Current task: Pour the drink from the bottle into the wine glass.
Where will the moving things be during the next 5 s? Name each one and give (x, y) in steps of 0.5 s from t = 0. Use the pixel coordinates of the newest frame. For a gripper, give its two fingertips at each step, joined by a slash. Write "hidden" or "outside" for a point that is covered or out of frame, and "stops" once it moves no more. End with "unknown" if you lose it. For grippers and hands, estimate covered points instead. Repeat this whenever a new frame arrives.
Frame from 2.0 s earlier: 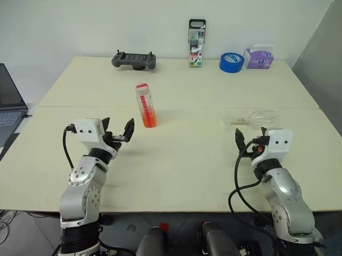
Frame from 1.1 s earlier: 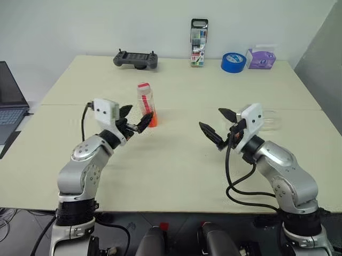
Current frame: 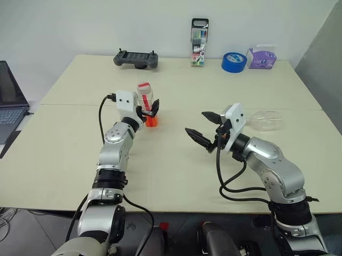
clear bottle with red stripe: (147, 106) (147, 106) (148, 106) (153, 105) (176, 106) (184, 115) (187, 119) (196, 123) (199, 126) (196, 129) (194, 127)
bottle cap with red stripe: (143, 87) (143, 87) (145, 87) (148, 86) (173, 85) (183, 96) (187, 99) (196, 103) (199, 104) (197, 106) (196, 106)
left gripper: (138, 98)/(159, 99) (139, 95)/(160, 96) (140, 93)/(159, 94) (145, 92)/(160, 94) (170, 91)/(186, 98) (181, 101)/(193, 111) (185, 103)/(197, 115) (193, 108)/(208, 120) (197, 109)/(211, 122) (194, 112)/(207, 124) (193, 111)/(206, 124)
right gripper: (185, 128)/(201, 113) (185, 129)/(202, 114) (185, 130)/(203, 116) (183, 123)/(202, 109) (181, 97)/(203, 83) (174, 100)/(196, 89) (179, 103)/(193, 94) (190, 109)/(198, 96) (192, 110)/(199, 94) (181, 105)/(203, 84) (183, 103)/(209, 91)

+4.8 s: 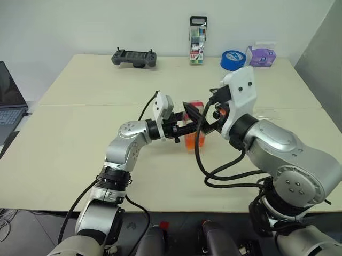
clear bottle with red stripe: (194, 128) (194, 126) (195, 125) (197, 125) (199, 124) (200, 124) (201, 122) (202, 121) (203, 121) (208, 121) (207, 120)
bottle cap with red stripe: (196, 106) (196, 106) (197, 106) (199, 105) (200, 104) (201, 103) (202, 102) (202, 100) (204, 100) (209, 100) (207, 99)
left gripper: (193, 112)/(206, 124) (193, 110)/(206, 123) (194, 110)/(207, 123) (196, 109)/(209, 122) (198, 109)/(211, 121) (199, 108)/(212, 121) (200, 108)/(214, 120) (201, 107)/(214, 119) (202, 107)/(215, 119) (207, 107)/(220, 119) (205, 105)/(219, 117)
right gripper: (183, 102)/(209, 89) (184, 104)/(209, 93) (186, 106)/(206, 97) (188, 107)/(202, 98) (191, 109)/(200, 97) (193, 111)/(196, 95) (189, 110)/(202, 92) (187, 103)/(212, 90) (192, 98)/(214, 92) (199, 102)/(208, 94) (194, 104)/(198, 89)

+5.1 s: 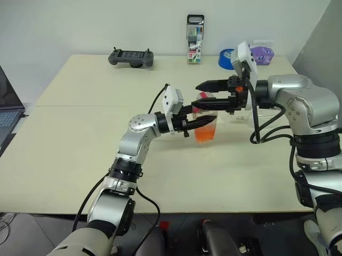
right gripper: (191, 103)/(195, 87) (190, 89)/(209, 69) (188, 97)/(216, 86) (186, 99)/(214, 91) (188, 101)/(214, 95) (192, 102)/(220, 97) (197, 104)/(225, 98) (195, 105)/(223, 98) (188, 103)/(216, 96) (192, 100)/(212, 96) (196, 93)/(215, 90)

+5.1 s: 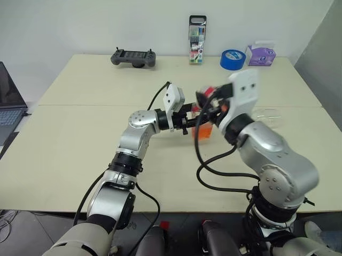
clear bottle with red stripe: (203, 116) (198, 121) (198, 117) (170, 106) (132, 105) (122, 105) stops
bottle cap with red stripe: (208, 93) (266, 130) (276, 154) (276, 154) (276, 154) (276, 154) (276, 154) hidden hidden hidden hidden
left gripper: (201, 103)/(214, 115) (197, 107)/(209, 118) (196, 103)/(209, 114) (165, 93)/(179, 101) (122, 91)/(139, 95) (112, 92)/(128, 93) (111, 93)/(132, 98) (122, 96)/(143, 103) (139, 97)/(158, 109) (157, 99)/(172, 116) (177, 110)/(188, 128)
right gripper: (196, 92)/(215, 88) (256, 125)/(273, 124) (259, 141)/(292, 142) (234, 127)/(266, 123) (168, 120)/(189, 107) (155, 119)/(173, 104) (159, 120)/(177, 106) (175, 117)/(195, 106) (197, 114)/(221, 107) (219, 111)/(247, 107) (235, 108)/(248, 117)

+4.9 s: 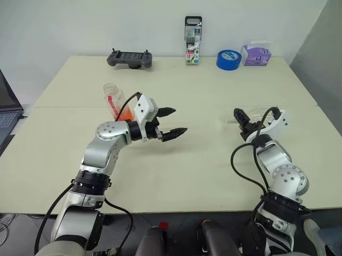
clear bottle with red stripe: (121, 105) (121, 105) (121, 105) (121, 105) (121, 105) (121, 105) (121, 105) (121, 105) (121, 105) (121, 105) (134, 99)
clear wine glass: (255, 119) (254, 119) (252, 114) (210, 101) (179, 106) (180, 110) (181, 113) stops
left gripper: (176, 110)/(188, 129) (179, 109)/(190, 127) (175, 108)/(187, 127) (152, 111)/(164, 129) (132, 116)/(147, 131) (130, 115)/(146, 129) (126, 115)/(143, 128) (111, 116)/(131, 125) (106, 106)/(127, 113) (109, 94)/(133, 100) (126, 88)/(147, 94)
right gripper: (235, 109)/(249, 117) (237, 105)/(246, 119) (240, 107)/(247, 117) (204, 107)/(210, 109) (175, 116)/(182, 114) (173, 123)/(183, 120) (174, 131)/(187, 124) (193, 138)/(208, 122) (197, 118)/(212, 97) (194, 99)/(209, 76) (195, 104)/(212, 83)

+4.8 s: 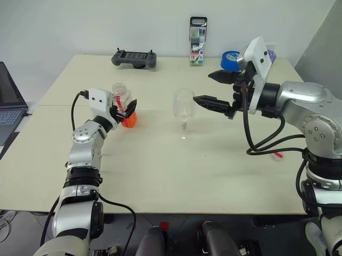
clear bottle with red stripe: (125, 106) (148, 89) (167, 75) (165, 73) (161, 74) (159, 71) (160, 67) (161, 65) (158, 62) (142, 64) (117, 83)
left gripper: (114, 94)/(137, 99) (144, 78)/(161, 87) (168, 63)/(180, 77) (171, 61)/(177, 78) (171, 65)/(171, 82) (170, 66)/(169, 83) (172, 64)/(169, 81) (173, 63)/(170, 80) (169, 57)/(167, 75) (143, 56)/(149, 68) (107, 74)/(124, 76)
right gripper: (193, 98)/(208, 75) (199, 114)/(219, 95) (207, 125)/(230, 110) (213, 127)/(239, 113) (211, 138)/(235, 124) (211, 139)/(235, 124) (210, 137)/(234, 122) (209, 136)/(232, 121) (206, 133)/(230, 117) (195, 111)/(219, 93) (175, 91)/(198, 71)

